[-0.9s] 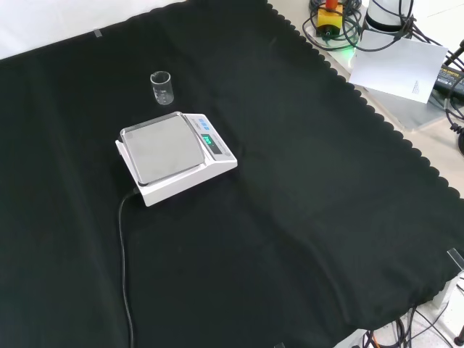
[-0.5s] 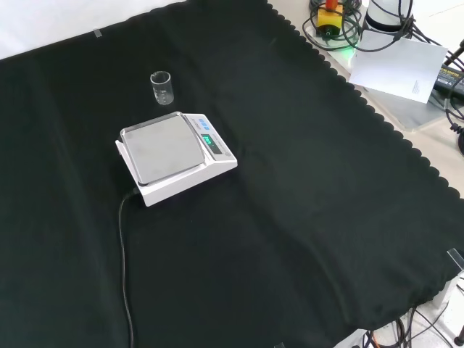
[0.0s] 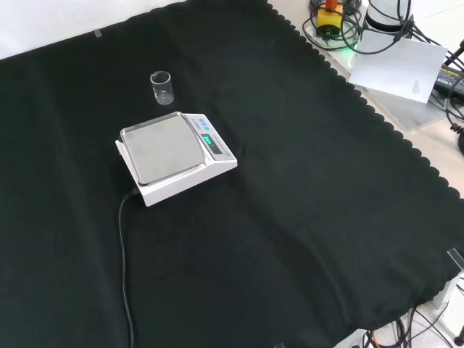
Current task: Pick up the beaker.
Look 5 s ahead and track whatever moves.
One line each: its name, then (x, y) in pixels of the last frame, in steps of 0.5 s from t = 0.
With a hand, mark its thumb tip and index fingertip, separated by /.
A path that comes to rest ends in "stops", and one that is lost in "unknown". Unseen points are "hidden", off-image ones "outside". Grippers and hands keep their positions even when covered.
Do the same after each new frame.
white robot hand: outside outside (147, 5)/(195, 21) (134, 17)/(182, 31) (127, 37)/(174, 47) (124, 55)/(168, 63) (128, 66)/(170, 72) (128, 70)/(177, 77) (129, 80)/(182, 87) (129, 87)/(180, 93) (140, 90)/(173, 91)

